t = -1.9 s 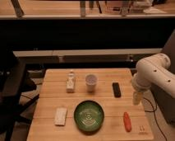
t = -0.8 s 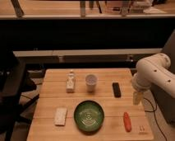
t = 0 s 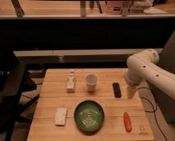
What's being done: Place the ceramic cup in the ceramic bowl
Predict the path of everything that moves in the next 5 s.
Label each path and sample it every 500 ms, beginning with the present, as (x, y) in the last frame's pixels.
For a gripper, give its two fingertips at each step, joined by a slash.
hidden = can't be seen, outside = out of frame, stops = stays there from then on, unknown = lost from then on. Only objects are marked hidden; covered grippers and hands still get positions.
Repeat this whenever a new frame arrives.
white ceramic cup: (91, 83) (91, 83) (91, 83) (91, 83) (91, 83) (91, 83) (92, 83) (91, 83) (92, 83) (92, 82) (95, 82)
robot's right gripper: (130, 96)/(124, 77) (124, 92)/(117, 74) (120, 89)/(113, 72) (117, 87)/(108, 71) (114, 87)/(104, 72) (110, 87)/(99, 74) (106, 88)/(94, 76) (105, 89)/(93, 77) (104, 89)/(93, 78) (102, 88)/(94, 79) (99, 84)/(97, 82)

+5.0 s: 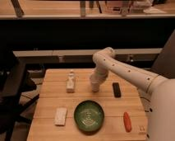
white ceramic cup: (95, 82) (95, 84) (96, 86) (95, 88) (94, 91) (92, 95) (91, 97) (90, 101) (90, 104) (90, 106) (91, 107)
robot's right gripper: (99, 84)/(97, 82) (99, 83)/(98, 82) (100, 85)/(99, 84) (101, 88)/(100, 87) (99, 91)/(98, 90) (98, 96)/(97, 96) (97, 101)/(96, 100) (96, 104)/(95, 103) (95, 105)/(94, 105) (97, 107)/(91, 103) (100, 110)/(88, 101)

